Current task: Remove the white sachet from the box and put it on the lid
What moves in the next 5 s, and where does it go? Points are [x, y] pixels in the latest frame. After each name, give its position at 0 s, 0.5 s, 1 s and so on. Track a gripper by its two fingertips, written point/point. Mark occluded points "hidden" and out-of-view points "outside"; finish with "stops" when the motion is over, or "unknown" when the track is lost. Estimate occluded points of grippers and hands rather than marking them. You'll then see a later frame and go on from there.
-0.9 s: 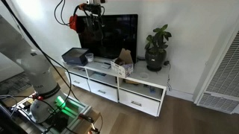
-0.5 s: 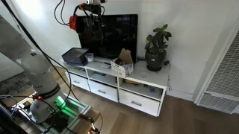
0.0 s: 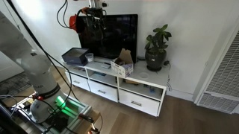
gripper: [105, 32]/[98, 31] [110, 45]/[104, 42] [115, 51]/[108, 48] [119, 55]/[112, 52] [120, 55]/[113, 52] [122, 59]/[116, 56] [124, 62]/[118, 59] [124, 63]/[120, 61] [123, 64]/[121, 63] stops

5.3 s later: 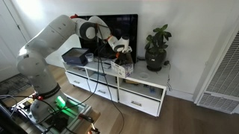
white sachet: hidden [121, 59] [120, 56] [123, 57] [133, 62] [141, 68] [144, 69] [144, 67] [143, 70] [141, 72] [140, 73]
gripper: [123, 61]/[122, 61] [123, 55]/[123, 55] [121, 50]/[121, 50] [123, 50]/[123, 50] [135, 56]/[135, 56] [143, 65]/[143, 65] [145, 65]/[145, 65] [145, 62]/[145, 62] [143, 69]/[143, 69] [144, 75]/[144, 75] [145, 72]/[144, 69]

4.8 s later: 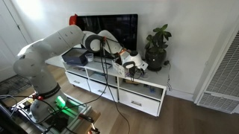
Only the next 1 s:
gripper: [144, 75]/[144, 73] [145, 67]/[142, 63] [141, 61]/[136, 56]

